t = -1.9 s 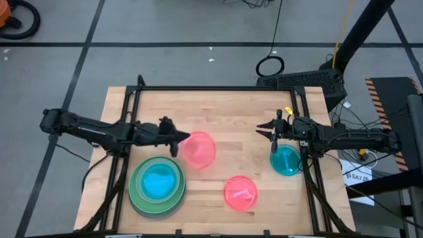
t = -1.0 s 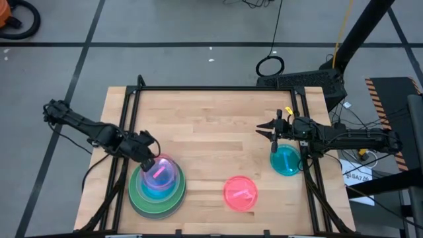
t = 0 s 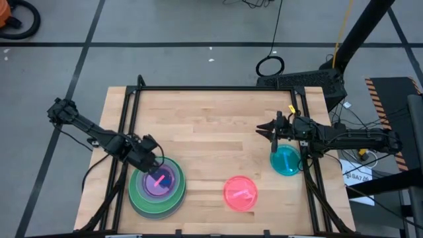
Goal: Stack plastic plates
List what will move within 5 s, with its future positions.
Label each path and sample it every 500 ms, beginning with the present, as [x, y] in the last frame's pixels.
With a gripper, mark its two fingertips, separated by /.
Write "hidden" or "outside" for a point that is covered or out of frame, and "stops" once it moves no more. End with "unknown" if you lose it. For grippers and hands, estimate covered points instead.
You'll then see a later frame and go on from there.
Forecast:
translucent teal plate: [286, 160] [286, 160] [286, 160] [286, 160] [286, 160] [285, 160] [284, 160] [278, 148] [253, 146] [229, 145] [205, 147]
robot's left gripper: [155, 155]/[156, 157] [179, 145]/[180, 147] [180, 140]/[181, 143] [179, 140]/[180, 142] [179, 140]/[180, 142] [179, 140]/[180, 142] [179, 140]/[179, 142] [178, 140]/[179, 142] [178, 140]/[179, 142] [178, 140]/[178, 142] [175, 137]/[176, 139]
robot's right gripper: [256, 130]/[257, 127] [255, 132]/[255, 129] [253, 142]/[254, 139] [268, 158]/[270, 155] [271, 162]/[274, 159] [268, 161]/[271, 159] [266, 160]/[269, 158] [266, 159]/[267, 159] [257, 154]/[257, 154] [237, 148]/[237, 148] [220, 158]/[220, 158]

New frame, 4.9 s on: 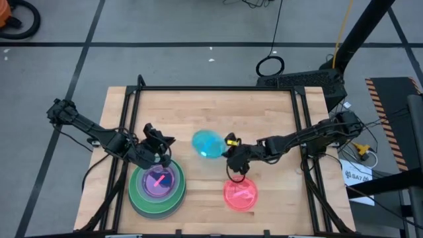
translucent teal plate: [209, 143] [189, 162] [173, 177] [163, 187] [161, 183] [159, 180] stops
robot's left gripper: [175, 139]/[176, 140] [173, 133]/[174, 134] [170, 127]/[171, 128] [169, 126]/[171, 127] [171, 132]/[172, 134] [171, 134]/[172, 136] [171, 134]/[172, 136] [171, 133]/[172, 135] [171, 129]/[172, 130] [171, 124]/[172, 126] [171, 124]/[172, 126]
robot's right gripper: [222, 153]/[222, 153] [204, 168]/[204, 168] [191, 180]/[191, 180] [181, 188]/[181, 188] [177, 179]/[177, 179] [176, 175]/[174, 174] [179, 172]/[177, 170] [201, 169]/[200, 167] [218, 167]/[217, 165] [226, 166]/[225, 164] [228, 166]/[227, 163]

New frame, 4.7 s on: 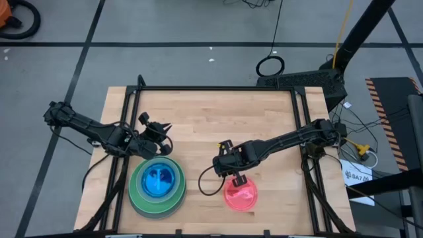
translucent pink plate: [240, 193] [240, 193] [240, 193] [240, 193] [240, 193] [240, 194] [240, 195] [238, 191] [231, 180] [218, 178] [205, 175]
robot's right gripper: [226, 166]/[225, 164] [231, 165]/[231, 163] [240, 181]/[240, 174] [245, 178]/[244, 170] [248, 174]/[247, 167] [243, 182]/[242, 175] [239, 183]/[238, 178] [236, 178]/[236, 177] [230, 165]/[230, 165] [222, 158]/[222, 158] [204, 154]/[204, 154]

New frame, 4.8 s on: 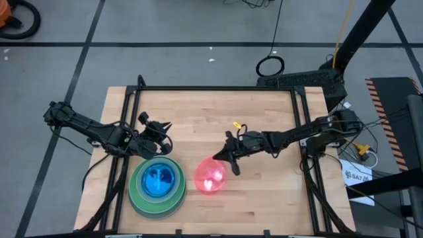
translucent pink plate: [211, 176] [196, 173] [180, 171] [165, 169] [165, 168] [165, 167] [165, 166] [161, 174] [158, 179] stops
robot's left gripper: [171, 123]/[172, 124] [171, 123]/[172, 125] [169, 119]/[170, 121] [168, 119]/[169, 120] [168, 119]/[169, 120] [168, 119]/[169, 120] [168, 119]/[169, 120] [168, 119]/[169, 120] [169, 120]/[170, 122] [171, 129]/[172, 131] [200, 150]/[200, 152]
robot's right gripper: [213, 157]/[213, 157] [191, 156]/[191, 156] [178, 155]/[178, 155] [170, 151]/[170, 151] [170, 149]/[170, 149] [170, 150]/[170, 149] [170, 150]/[170, 150] [170, 153]/[170, 149] [172, 155]/[173, 151] [201, 150]/[201, 146] [238, 132]/[238, 127]

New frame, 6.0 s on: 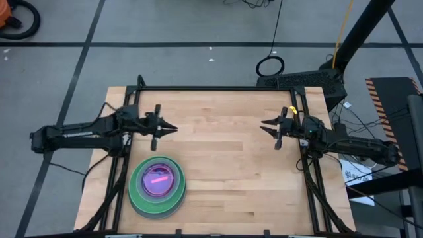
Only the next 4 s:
robot's left gripper: [179, 129]/[178, 131] [169, 124]/[169, 126] [170, 131]/[170, 132] [168, 125]/[169, 127] stops

